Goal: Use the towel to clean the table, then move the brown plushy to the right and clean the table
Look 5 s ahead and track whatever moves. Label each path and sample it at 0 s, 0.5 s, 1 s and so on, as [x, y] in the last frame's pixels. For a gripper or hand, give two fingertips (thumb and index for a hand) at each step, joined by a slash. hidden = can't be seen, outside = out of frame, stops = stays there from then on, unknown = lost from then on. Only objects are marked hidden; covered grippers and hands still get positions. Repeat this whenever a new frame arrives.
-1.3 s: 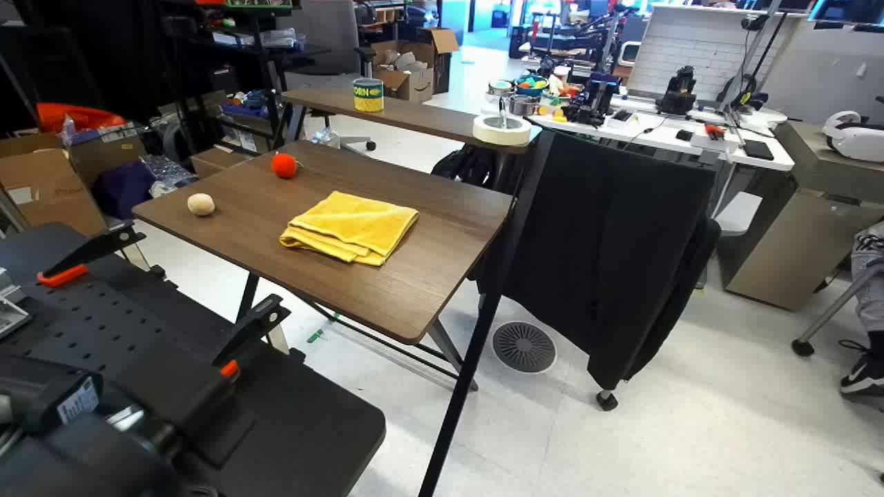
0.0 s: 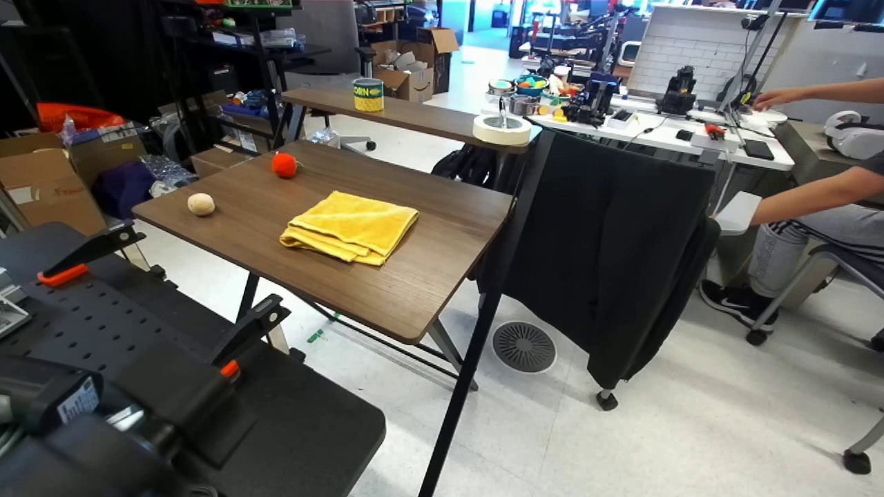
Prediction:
chair draped in black cloth: [608, 253] [630, 247] [637, 245] stops
human hand: [762, 109]/[751, 106] [708, 118]/[694, 113] [760, 106]/[749, 105] [794, 125]/[793, 110] outside outside outside outside outside outside [840, 117]/[843, 104]
gripper: outside outside [290, 91]/[281, 73] [300, 95]/[292, 76] [373, 170]/[367, 146] [395, 198]/[386, 174] [407, 204]/[370, 183] [375, 209]/[329, 190] [374, 199]/[337, 175] [356, 189]/[333, 169] [357, 230]/[341, 213]

